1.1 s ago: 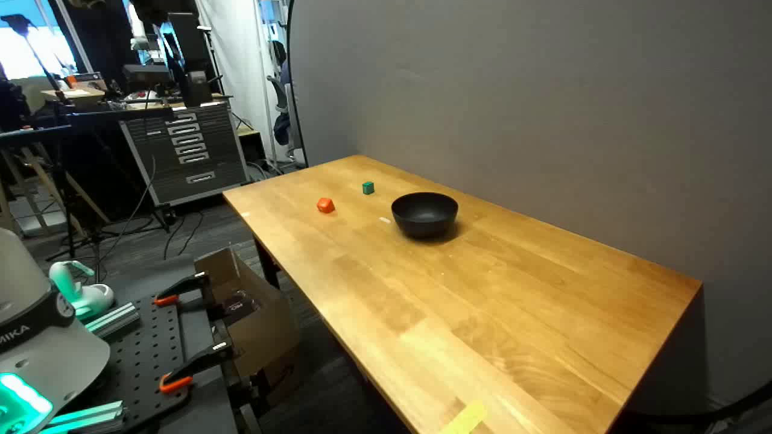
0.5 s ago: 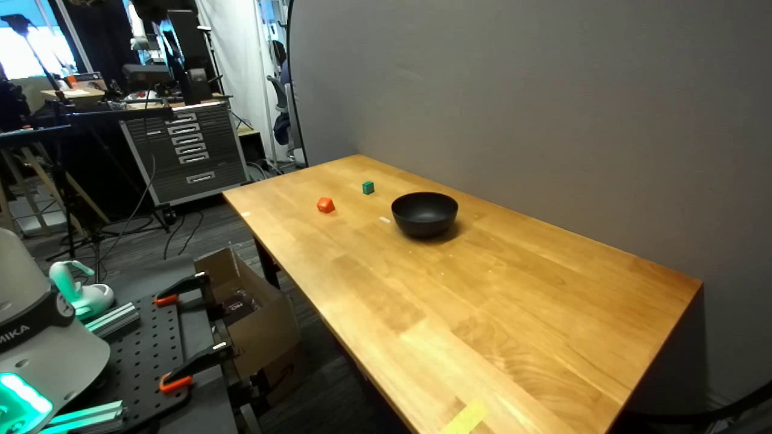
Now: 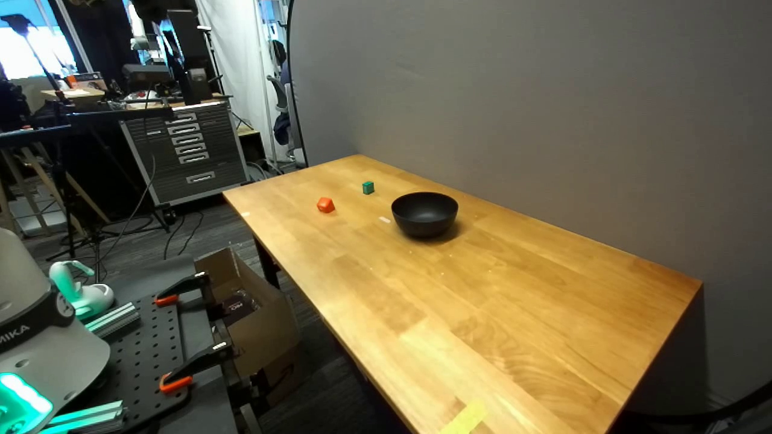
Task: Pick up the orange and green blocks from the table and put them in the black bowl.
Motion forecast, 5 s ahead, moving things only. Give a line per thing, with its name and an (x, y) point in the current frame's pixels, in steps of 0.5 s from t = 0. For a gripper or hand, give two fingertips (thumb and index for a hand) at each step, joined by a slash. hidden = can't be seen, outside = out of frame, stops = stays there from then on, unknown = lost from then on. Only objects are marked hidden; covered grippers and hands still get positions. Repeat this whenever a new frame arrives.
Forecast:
orange block: (326, 205) (326, 205) (326, 205) (326, 205) (326, 205) (326, 205) (326, 205) (331, 204) (354, 198) (388, 183) (422, 219)
human hand: outside outside outside outside outside outside (3, 177)/(11, 185) (0, 183)/(6, 190) outside (5, 189)/(16, 194) (12, 168)/(32, 172)
gripper: (206, 99)/(196, 105) (230, 116)/(215, 117) (285, 157)/(262, 152) (308, 187)/(282, 181) (323, 205)/(298, 199) (328, 209)/(305, 201) (333, 208)/(311, 202) (339, 212)/(324, 208) (357, 208)/(348, 206) (402, 184)/(392, 186) (419, 189)/(402, 192)

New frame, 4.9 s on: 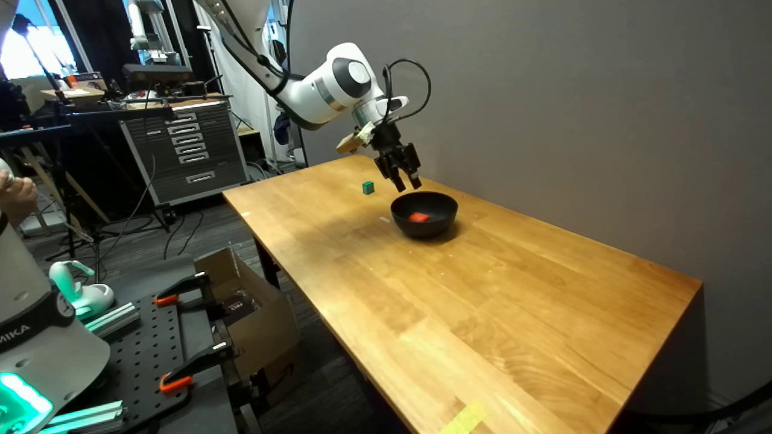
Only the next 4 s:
orange block: (419, 218) (431, 221) (431, 221) (431, 221) (431, 221) (431, 221) (431, 221) (433, 219) (437, 217)
green block: (368, 187) (368, 187) (368, 187) (368, 187) (368, 187) (391, 181) (417, 175) (424, 196) (423, 222)
human hand: (11, 177)/(31, 182) (16, 144)/(35, 147) (33, 122)/(54, 135) (36, 131)/(55, 140) (39, 141)/(57, 144) outside outside outside outside
gripper: (417, 187)/(403, 190) (398, 187)/(378, 186) (369, 181)/(348, 175) (368, 191)/(347, 187) (375, 191)/(361, 190) (396, 191)/(389, 192) (436, 178)/(429, 182) (422, 175)/(407, 182) (380, 173)/(356, 174)

